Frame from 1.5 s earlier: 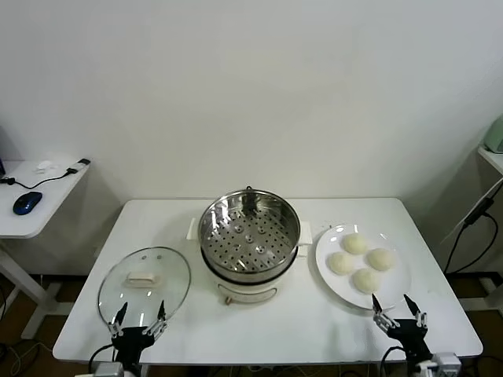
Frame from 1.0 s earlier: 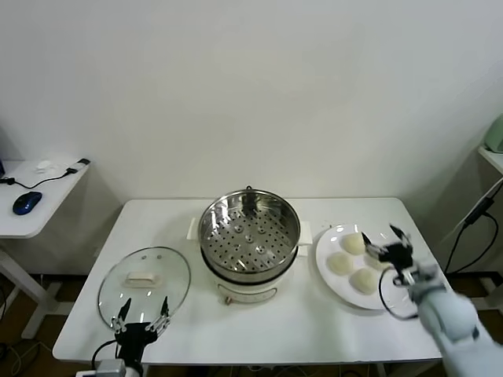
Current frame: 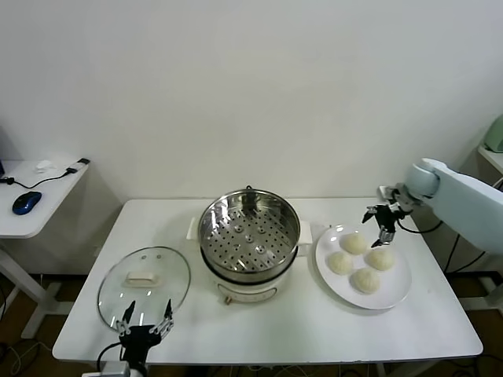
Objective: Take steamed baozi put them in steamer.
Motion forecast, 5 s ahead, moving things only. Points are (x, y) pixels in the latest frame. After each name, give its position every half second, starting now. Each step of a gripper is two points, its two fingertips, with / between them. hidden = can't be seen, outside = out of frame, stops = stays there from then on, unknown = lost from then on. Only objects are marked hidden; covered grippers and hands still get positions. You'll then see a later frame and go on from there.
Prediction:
white baozi: (355, 243) (353, 236) (352, 228) (350, 220) (317, 220) (284, 219) (251, 219) stops
robot's left gripper: (134, 303)/(168, 300) (136, 305)/(170, 302) (137, 305)/(171, 303) (139, 304)/(174, 302) (139, 303)/(174, 301) (141, 304)/(175, 302) (141, 303)/(175, 301) (141, 304)/(176, 302) (142, 303)/(177, 301) (140, 308)/(175, 306) (139, 311)/(174, 309)
robot's right gripper: (365, 225)/(373, 249) (357, 230)/(364, 253) (355, 234)/(360, 252) (337, 193)/(344, 211) (257, 193)/(276, 207) (244, 212)/(265, 219) (240, 214)/(265, 220) (247, 198)/(275, 208) (345, 203)/(368, 226) (355, 243)/(365, 270) (342, 251)/(347, 276)

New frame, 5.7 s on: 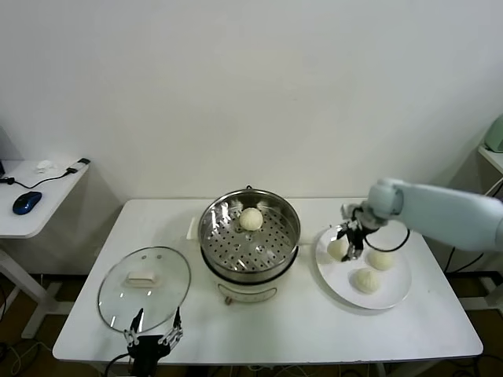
white baozi: (340, 249) (314, 193) (260, 212) (225, 232) (222, 234) stops
white baozi: (366, 280) (366, 280) (366, 280) (366, 280) (366, 280) (366, 280) (366, 280) (366, 280) (350, 273) (310, 256) (271, 238)
robot's left gripper: (142, 310)/(177, 308) (146, 306)/(181, 304) (145, 304)/(180, 302) (146, 305)/(181, 303) (148, 305)/(183, 304) (154, 306)/(189, 305) (151, 310)/(186, 309) (151, 312)/(186, 312) (152, 312)/(187, 311) (156, 309)/(191, 309) (152, 310)/(187, 310)
robot's right gripper: (341, 232)/(346, 253) (298, 183)/(303, 207) (243, 213)/(246, 236) (225, 222)/(227, 245) (245, 211)/(250, 238) (349, 219)/(361, 247) (376, 260)/(386, 288) (368, 265)/(374, 293) (364, 264)/(369, 286) (332, 194)/(343, 215) (256, 224)/(281, 235)

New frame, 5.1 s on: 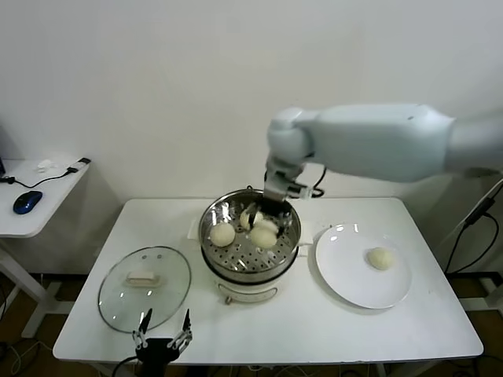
white baozi: (263, 235) (248, 261) stops
white baozi: (380, 258) (380, 258) (380, 258) (380, 258) (380, 258) (380, 258) (371, 247) (349, 218) (317, 198) (284, 214) (275, 231)
robot's left gripper: (151, 310)/(187, 310) (149, 311)/(185, 310) (151, 311)/(187, 310) (156, 307)/(192, 307) (156, 309)/(192, 309) (155, 312)/(190, 312) (154, 313)/(190, 313) (156, 310)/(192, 311) (159, 305)/(195, 306) (158, 302)/(195, 303) (158, 300)/(194, 301)
robot's right gripper: (251, 235)/(277, 244) (236, 260)/(263, 265) (245, 235)/(276, 242) (352, 189)/(375, 212) (392, 233)/(404, 259) (386, 243)/(394, 268) (378, 247)/(384, 268) (368, 227)/(375, 247) (310, 185)/(318, 207) (277, 208)/(284, 231) (274, 221)/(280, 242)

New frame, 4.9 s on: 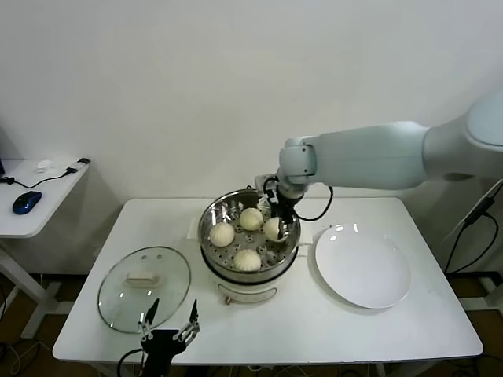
glass lid with white handle: (144, 289) (144, 289) (144, 289) (144, 289) (144, 289) (144, 289) (144, 289) (144, 289) (144, 289) (141, 286) (127, 266)
robot's left gripper: (157, 300)/(194, 301) (157, 302)/(194, 302) (157, 298)/(194, 298) (152, 276)/(188, 277) (141, 266)/(177, 271) (130, 267)/(157, 280) (128, 269)/(141, 284) (127, 265)/(136, 281) (134, 264)/(139, 276) (136, 269)/(137, 272) (118, 249)/(119, 251)
robot's right gripper: (275, 219)/(282, 240) (269, 222)/(276, 247) (277, 176)/(277, 204) (339, 151)/(321, 172) (370, 193)/(345, 203) (399, 251)/(370, 252) (402, 276)/(373, 273) (404, 279)/(374, 276) (404, 279)/(374, 275) (403, 276)/(372, 273) (400, 274)/(369, 274)

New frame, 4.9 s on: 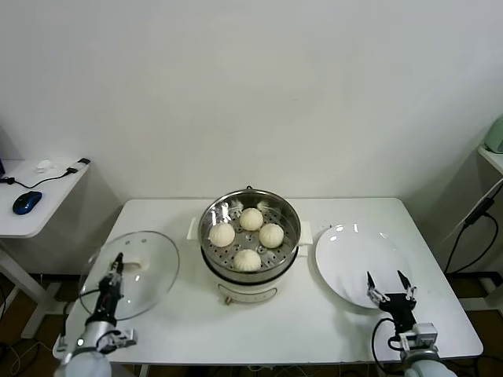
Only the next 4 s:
glass lid with white handle: (129, 275) (151, 241) (201, 226) (246, 223) (251, 230) stops
robot's left gripper: (123, 257)/(124, 258) (128, 215)/(129, 217) (189, 200)/(190, 202) (237, 197)/(237, 199) (243, 205)/(243, 207) (244, 207)/(245, 209) (238, 207)/(239, 209) (240, 200)/(242, 212) (227, 199)/(244, 221)
robot's right gripper: (400, 274)/(369, 274) (394, 270)/(363, 272) (390, 270)/(359, 274) (390, 273)/(359, 276) (393, 273)/(362, 276) (391, 274)/(360, 276) (388, 274)/(358, 277) (387, 274)/(357, 277) (390, 270)/(358, 272)

